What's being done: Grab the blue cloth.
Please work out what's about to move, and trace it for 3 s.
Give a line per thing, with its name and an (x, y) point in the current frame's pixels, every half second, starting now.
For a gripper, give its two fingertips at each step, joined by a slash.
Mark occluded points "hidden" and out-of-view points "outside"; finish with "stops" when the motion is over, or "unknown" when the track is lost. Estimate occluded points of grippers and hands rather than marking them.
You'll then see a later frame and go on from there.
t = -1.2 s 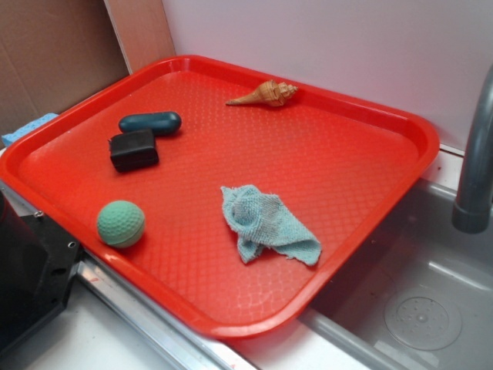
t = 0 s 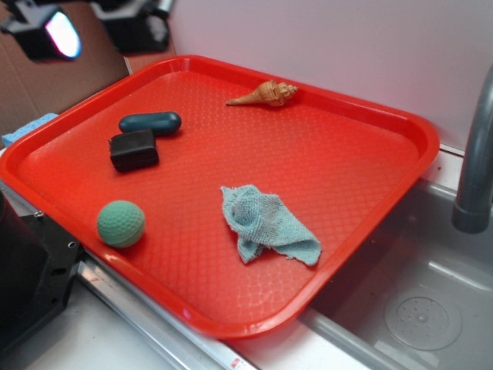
light blue cloth: (267, 225) (267, 225) (267, 225) (267, 226) (267, 227) (224, 176) (139, 78)
robot's right gripper: (83, 67)/(155, 60) (191, 156)/(264, 151) (227, 216)/(294, 212) (238, 225)/(301, 223) (251, 224)/(283, 224) (227, 168)/(247, 170) (147, 69)/(165, 71)

